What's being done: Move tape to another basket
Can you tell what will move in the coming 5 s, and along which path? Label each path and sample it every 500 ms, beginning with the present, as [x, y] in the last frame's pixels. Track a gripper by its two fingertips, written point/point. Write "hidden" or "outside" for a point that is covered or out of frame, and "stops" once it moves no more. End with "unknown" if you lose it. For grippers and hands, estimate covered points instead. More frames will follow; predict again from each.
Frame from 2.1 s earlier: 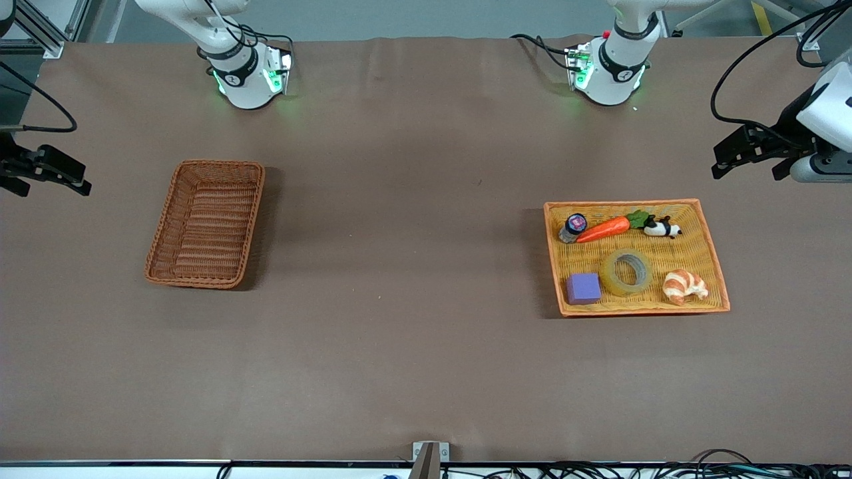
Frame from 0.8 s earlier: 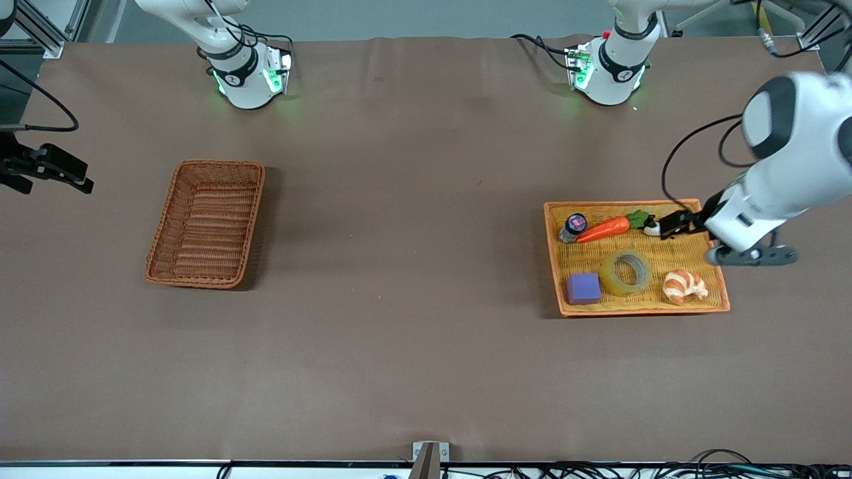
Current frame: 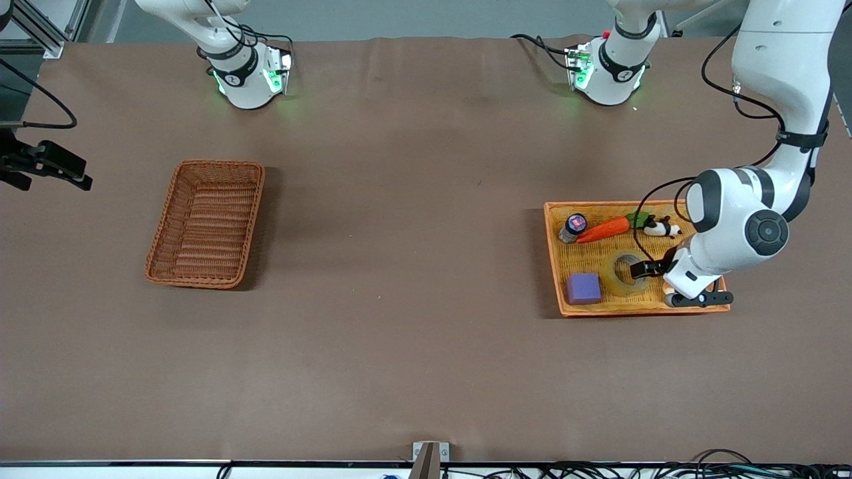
yellowish tape roll: [626, 273] [626, 273] [640, 278] [560, 264] [475, 249] [403, 238] [379, 242] stops
robot's left gripper: [634, 276]/[668, 274] [632, 280]/[648, 278] [651, 280]/[659, 279] [607, 251]/[617, 251] [494, 246]/[503, 245] [412, 237]/[421, 237] [382, 238]/[395, 238] [401, 242]/[440, 237] [492, 251]/[537, 246] [600, 230]/[651, 226] [688, 201]/[743, 196]
robot's right gripper: [31, 185]/[87, 185] [31, 185]/[88, 185] [32, 185]/[88, 185] [32, 185]/[88, 185] [31, 185]/[87, 185] [31, 185]/[87, 185] [31, 185]/[87, 185] [34, 186]/[90, 185] [156, 209]/[208, 202] [297, 251]/[338, 243] [343, 245]/[377, 235]

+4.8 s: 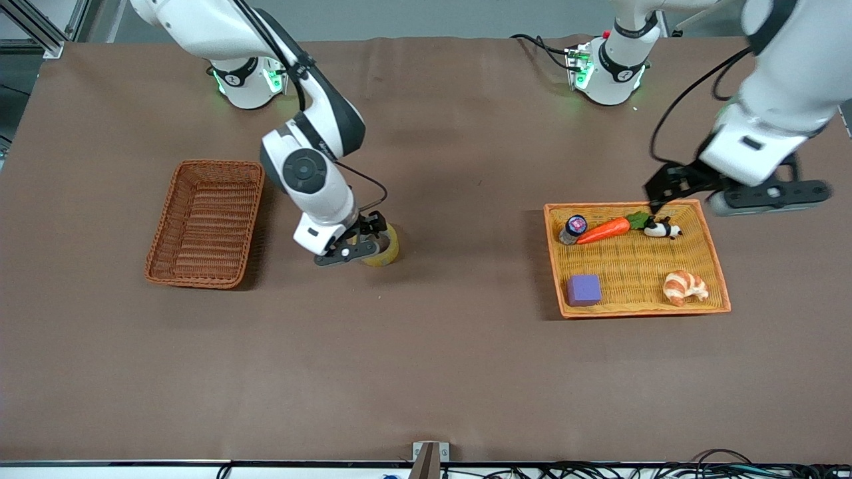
yellowish tape roll: [375, 242] [375, 242] [376, 242] [370, 242] [319, 246] [276, 232] [234, 218] [219, 217] stops
robot's left gripper: [651, 211]/[704, 207] [703, 191]/[758, 189] [702, 187]/[756, 189] [710, 181]/[765, 183] [719, 179]/[777, 182] [719, 178]/[777, 181] [720, 179]/[777, 181] [718, 180]/[775, 182] stops
robot's right gripper: [338, 244]/[375, 235] [347, 243]/[380, 233] [349, 250]/[373, 243] [354, 246]/[361, 244] [272, 247]/[281, 246] [164, 221]/[174, 220] [187, 216]/[195, 215] [198, 221]/[205, 220] [186, 223]/[210, 220] [118, 224]/[160, 220] [69, 207]/[122, 208]

